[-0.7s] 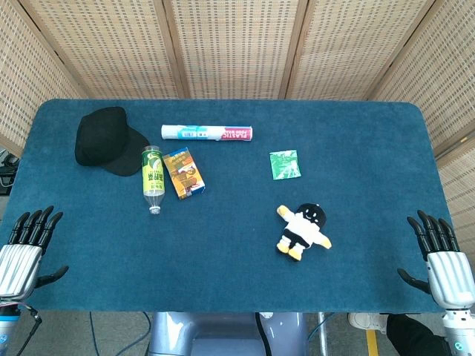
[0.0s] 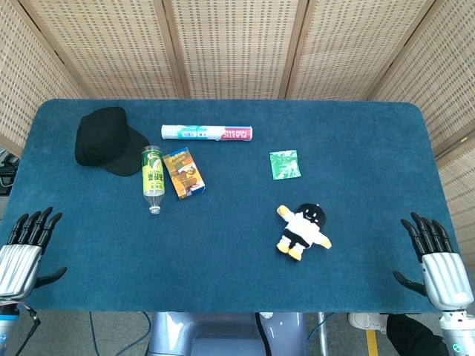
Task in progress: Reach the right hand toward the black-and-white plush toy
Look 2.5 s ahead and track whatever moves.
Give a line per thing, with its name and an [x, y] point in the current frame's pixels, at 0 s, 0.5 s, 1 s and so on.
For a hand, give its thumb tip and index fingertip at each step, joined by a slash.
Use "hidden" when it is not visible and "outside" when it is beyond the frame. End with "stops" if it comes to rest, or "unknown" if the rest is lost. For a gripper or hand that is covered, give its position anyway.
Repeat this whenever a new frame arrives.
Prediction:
right robot hand: [393, 272]/[402, 220] [387, 271]/[390, 229] [353, 259]/[350, 225] [334, 251]/[332, 224] [330, 252]/[330, 231] [328, 254]/[329, 233]

